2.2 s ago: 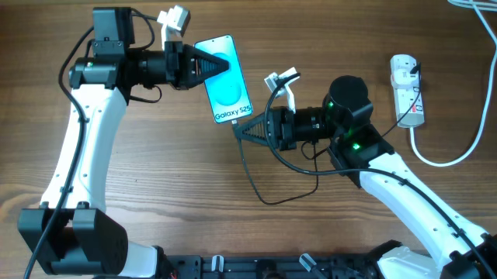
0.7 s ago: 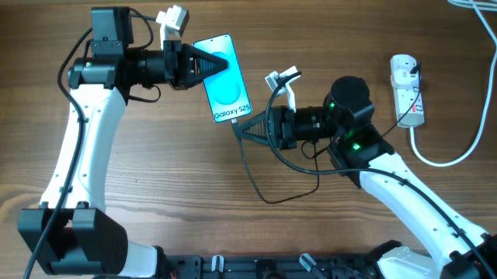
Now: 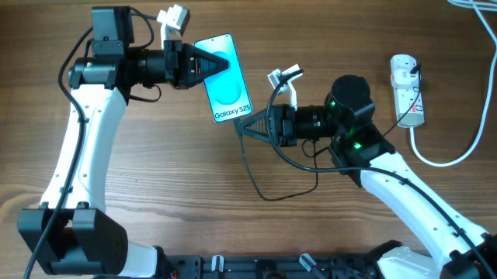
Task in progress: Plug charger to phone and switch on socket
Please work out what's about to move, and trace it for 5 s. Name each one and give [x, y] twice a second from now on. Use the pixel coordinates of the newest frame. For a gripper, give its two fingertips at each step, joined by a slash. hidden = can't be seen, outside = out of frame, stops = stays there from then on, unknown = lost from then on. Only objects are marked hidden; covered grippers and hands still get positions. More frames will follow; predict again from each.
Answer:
Galaxy S25 phone: [223, 78] [223, 77] [223, 77] [222, 77] [224, 77] [226, 78] [230, 79] [233, 83] [236, 87] [234, 95] [235, 110]
robot's left gripper: [226, 65]/[226, 64] [226, 63]/[226, 63] [226, 63]/[226, 63] [226, 63]/[226, 63] [229, 65]/[229, 65] [230, 65]/[230, 65] [234, 67]/[234, 67] [242, 75]/[242, 75] [243, 76]/[243, 75] [239, 78]/[239, 77] [238, 107]/[239, 107]
robot's right gripper: [237, 127]/[237, 127] [237, 130]/[238, 130] [237, 131]/[237, 131] [237, 131]/[237, 130] [237, 132]/[237, 131] [240, 130]/[240, 130] [241, 130]/[241, 130] [249, 134]/[249, 134] [250, 135]/[250, 135] [255, 127]/[255, 127] [256, 133]/[262, 135]

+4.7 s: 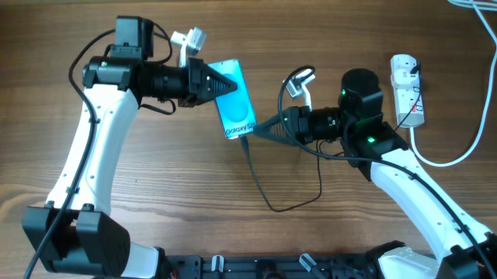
Galaxy S25 phone: [232, 98] [236, 116] [235, 126] [232, 127] [229, 129] [229, 129] [234, 129] [244, 129] stops
robot's left gripper: [235, 88]/[235, 88] [239, 110]/[239, 110] [236, 119]/[237, 118] [236, 123]/[237, 123] [234, 123]/[236, 122] [230, 123]/[235, 121] [229, 122]/[237, 120] [229, 122]/[236, 119] [205, 83]/[212, 82] [162, 98]/[193, 96] [160, 103]/[203, 100]
robot's right gripper: [255, 131]/[257, 132] [257, 134]/[264, 136] [257, 134]/[265, 136] [257, 134]/[265, 136] [257, 134]/[265, 136] [257, 134]/[265, 136] [257, 134]/[265, 136] [257, 134]/[265, 136] [273, 148]/[281, 150] [384, 83]/[397, 87] [489, 78]/[491, 80]

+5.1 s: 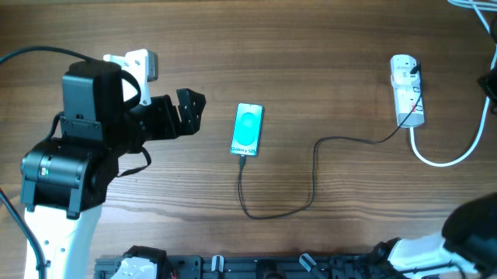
robot's right gripper: [482, 78]/[482, 78] [441, 88]/[441, 89] [423, 81]/[423, 82] [423, 85]/[423, 85] [419, 86]/[419, 86] [418, 89]/[418, 89] [416, 89]/[416, 89] [490, 44]/[490, 44] [411, 119]/[420, 121] [395, 138]/[444, 152] [364, 126]/[408, 127]

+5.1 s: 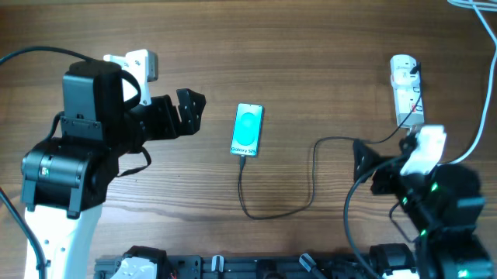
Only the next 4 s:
robot's left gripper: [160, 104]/[203, 100] [160, 104]/[203, 100] [160, 104]/[203, 100] [160, 104]/[203, 100] [149, 101]/[193, 99] [142, 138]/[181, 142] [147, 145]/[187, 152] stops
robot's right gripper: [356, 143]/[399, 142] [365, 129]/[409, 126] [357, 139]/[392, 138] [354, 141]/[388, 142] stops

